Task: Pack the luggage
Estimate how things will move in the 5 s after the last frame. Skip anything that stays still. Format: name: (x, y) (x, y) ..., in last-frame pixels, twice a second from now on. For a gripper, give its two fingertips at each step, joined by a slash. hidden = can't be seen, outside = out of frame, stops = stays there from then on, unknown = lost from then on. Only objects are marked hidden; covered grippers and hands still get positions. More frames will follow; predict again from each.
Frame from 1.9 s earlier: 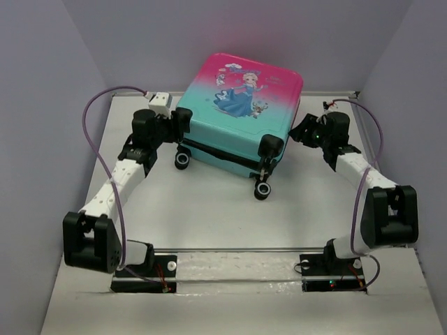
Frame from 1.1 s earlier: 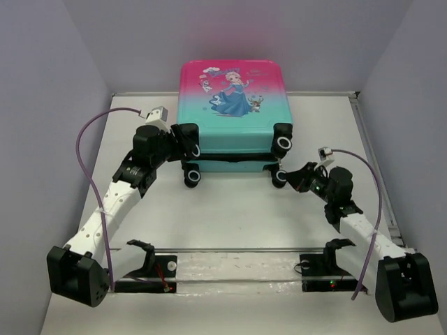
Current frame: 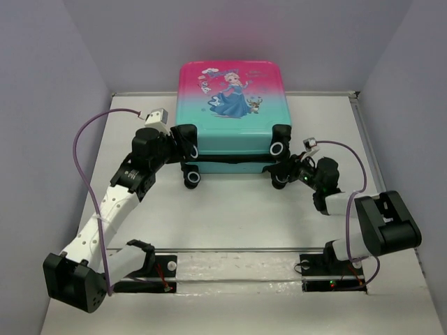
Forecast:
pink and teal suitcase: (233, 120) (232, 120) (240, 122) (245, 123) (249, 123) (255, 124) stops
robot's left gripper: (180, 146)/(192, 144) (175, 144)/(187, 142) (191, 147)/(202, 145) (200, 151)/(211, 149) (201, 149)/(211, 146) (216, 155)/(226, 152) (219, 155)/(228, 151) (220, 156)/(229, 152) (216, 155)/(229, 152) (194, 158)/(201, 157) (209, 174)/(217, 174)
robot's right gripper: (271, 164)/(276, 163) (262, 167)/(263, 167) (227, 168)/(228, 168) (194, 170)/(195, 169) (190, 168)/(192, 167) (209, 198)/(226, 189) (225, 172)/(245, 163) (208, 167)/(227, 158) (213, 160)/(226, 155) stops

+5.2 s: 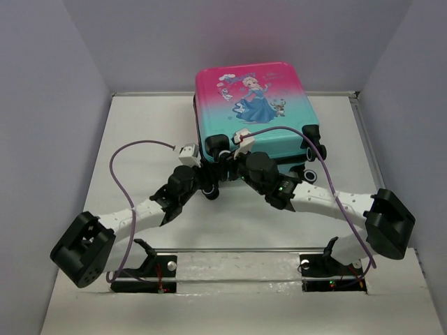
robot's left gripper: (212, 170)/(220, 170) (213, 172)/(220, 171) (217, 172)/(219, 172) (200, 170)/(201, 170) (181, 157)/(181, 157) (194, 168)/(202, 169) (211, 178)/(218, 180) (203, 172)/(209, 174) (203, 170)/(212, 173) (206, 171)/(215, 174) (213, 172)/(213, 172)
robot's right gripper: (214, 160)/(227, 154) (213, 160)/(226, 154) (213, 161)/(225, 154) (223, 167)/(235, 160) (229, 175)/(241, 168) stops

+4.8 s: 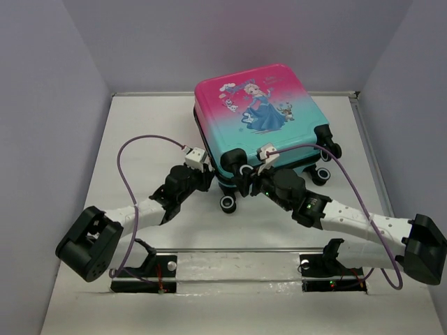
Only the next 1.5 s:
robot's left gripper: (210, 171)/(214, 173) (212, 172)/(212, 172) (198, 151)/(198, 151) (162, 135)/(174, 131)
robot's right gripper: (232, 177)/(244, 169) (232, 177)/(244, 170) (230, 179)/(242, 172) (211, 182)/(223, 174)

